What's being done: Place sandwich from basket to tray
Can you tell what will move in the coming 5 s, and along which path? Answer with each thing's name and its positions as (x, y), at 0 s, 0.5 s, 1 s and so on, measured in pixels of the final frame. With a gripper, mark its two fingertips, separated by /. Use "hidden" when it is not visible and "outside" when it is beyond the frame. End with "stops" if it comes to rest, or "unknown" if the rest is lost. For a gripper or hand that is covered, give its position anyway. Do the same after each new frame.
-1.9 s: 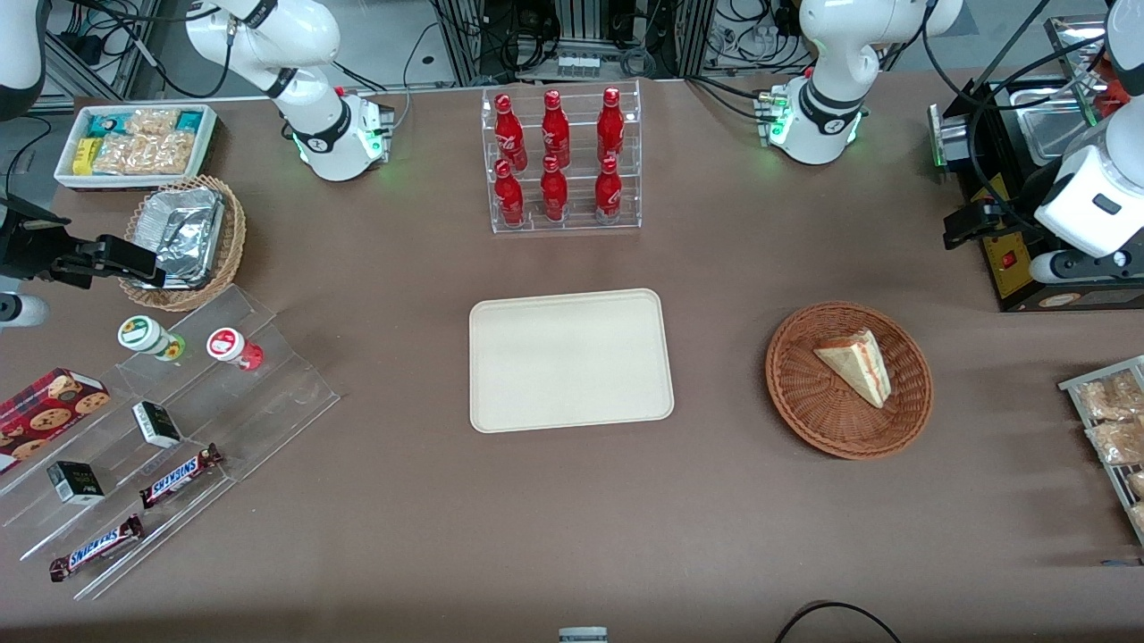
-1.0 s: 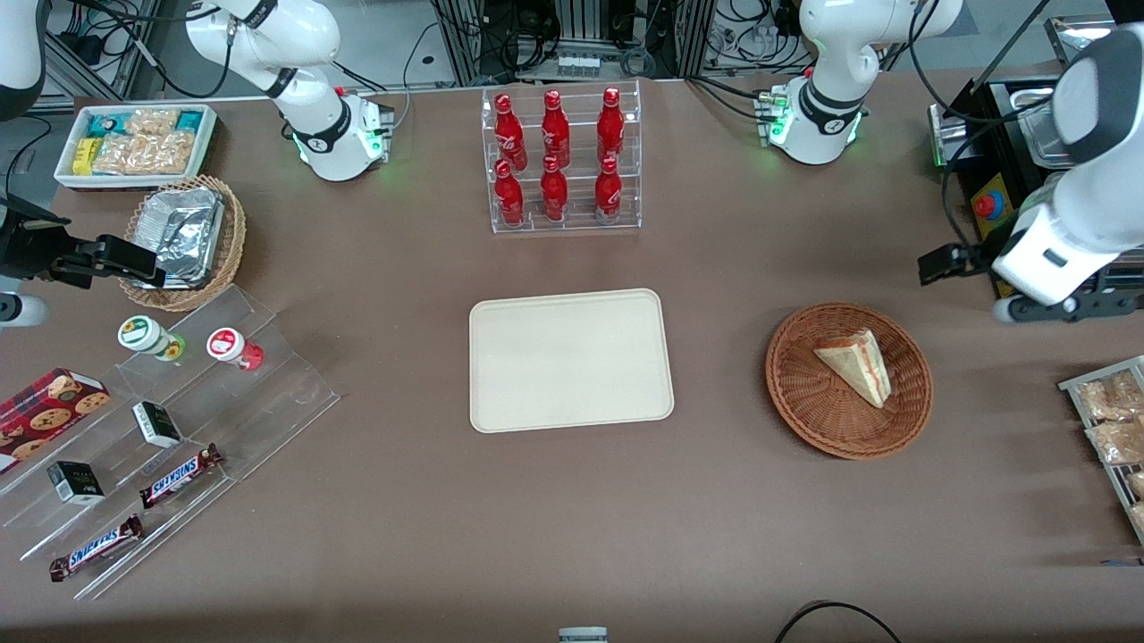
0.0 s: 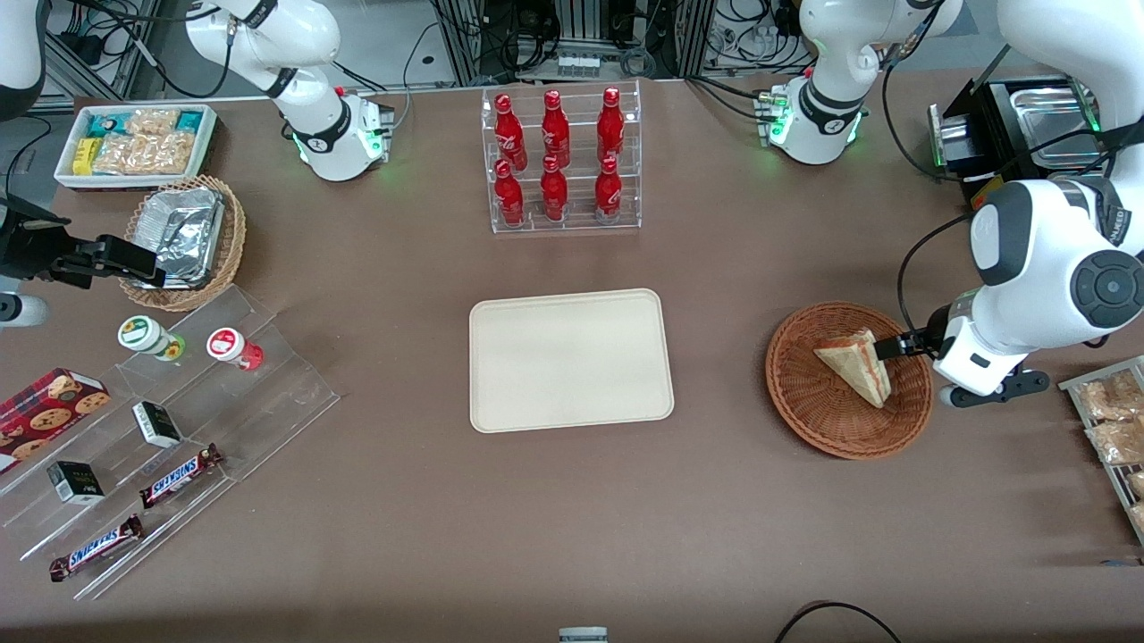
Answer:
triangular sandwich: (858, 366) (858, 366) (858, 366) (858, 366) (858, 366) (858, 366) (858, 366) (863, 369) (865, 373) (768, 369) (680, 363)
gripper: (882, 353)/(936, 340) (882, 365)/(928, 339) (864, 365)/(904, 335) (857, 349)/(895, 319) (852, 358)/(887, 328) (842, 366)/(876, 335) (844, 360)/(864, 342) (856, 352)/(863, 346) (868, 356)/(875, 351) (764, 342)/(772, 339) (671, 332)/(679, 331)

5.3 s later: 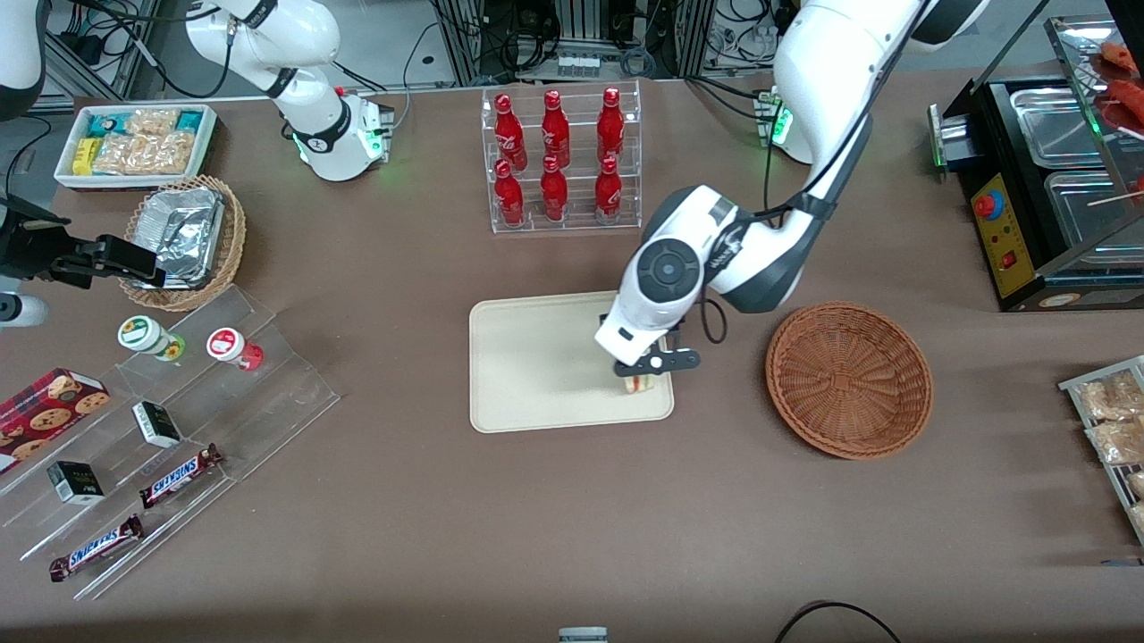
triangular sandwich: (635, 359) (587, 357) stops
gripper: (634, 330)/(642, 329) (583, 329)/(591, 327) (580, 345)/(588, 343) (579, 345)/(587, 344) (580, 345)/(587, 344) (567, 349)/(599, 341) (553, 352)/(602, 340) (589, 356)/(644, 349) (692, 380)/(750, 373) (800, 378)/(859, 370) (860, 339)/(922, 334)

